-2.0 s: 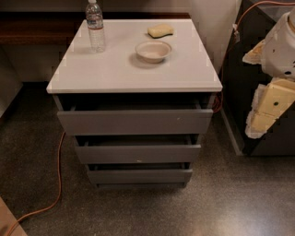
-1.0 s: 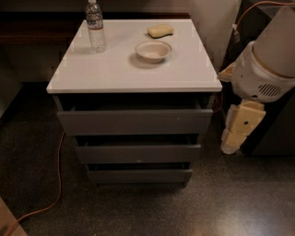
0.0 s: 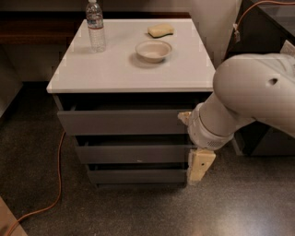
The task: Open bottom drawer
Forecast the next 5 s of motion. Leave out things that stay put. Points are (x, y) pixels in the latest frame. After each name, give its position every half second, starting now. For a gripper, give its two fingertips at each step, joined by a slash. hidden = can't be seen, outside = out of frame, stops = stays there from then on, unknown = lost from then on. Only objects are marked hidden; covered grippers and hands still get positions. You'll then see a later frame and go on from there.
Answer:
robot gripper: (178, 115)/(192, 183) (168, 127)/(180, 190) (163, 140)/(175, 198) (160, 151)/(172, 204) (156, 158)/(168, 208) (154, 166)/(164, 212) (153, 170)/(162, 214) (151, 174)/(162, 216) (150, 176)/(161, 215) (151, 175)/(162, 213) (152, 173)/(161, 210)

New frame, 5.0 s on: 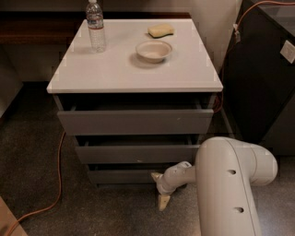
robot gripper: (152, 173)/(161, 210) (151, 170)/(160, 206) (151, 167)/(158, 201) (150, 165)/(156, 197) (149, 168)/(153, 192) (150, 170)/(151, 185) (149, 173)/(151, 182) stops

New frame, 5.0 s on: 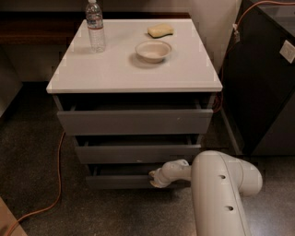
robot gripper: (149, 173)/(151, 182) (149, 173)/(151, 182) (149, 173)/(151, 182) (149, 173)/(152, 186) (150, 172)/(154, 196) (149, 171)/(155, 205) (146, 180)/(153, 210) (147, 187)/(149, 202) (147, 193)/(148, 196) (148, 186)/(149, 189) (148, 179)/(149, 182)

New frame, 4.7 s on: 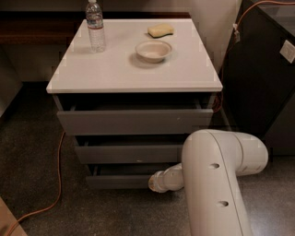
robot gripper: (149, 183)/(149, 186) (148, 177)/(149, 180) (147, 173)/(148, 177) (147, 170)/(147, 174) (148, 169)/(148, 172) (148, 169)/(148, 172) (148, 169)/(148, 172) (148, 169)/(148, 172) (148, 169)/(148, 172) (148, 169)/(148, 172) (149, 166)/(149, 176)

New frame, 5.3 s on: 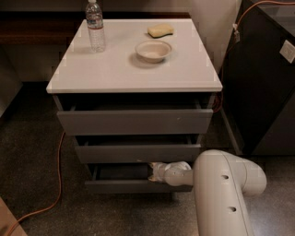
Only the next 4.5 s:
gray drawer: (140, 179) (140, 180) (140, 183) (140, 185) (139, 188) (139, 191) (139, 193) (139, 196) (139, 200) (139, 202)
robot gripper: (149, 164)/(149, 179) (150, 171)/(151, 175) (150, 177)/(151, 181) (149, 184)/(150, 187) (147, 189)/(148, 193) (146, 195)/(146, 199) (145, 199)/(145, 203) (146, 205)/(146, 208) (148, 210)/(148, 214) (150, 215)/(150, 219)

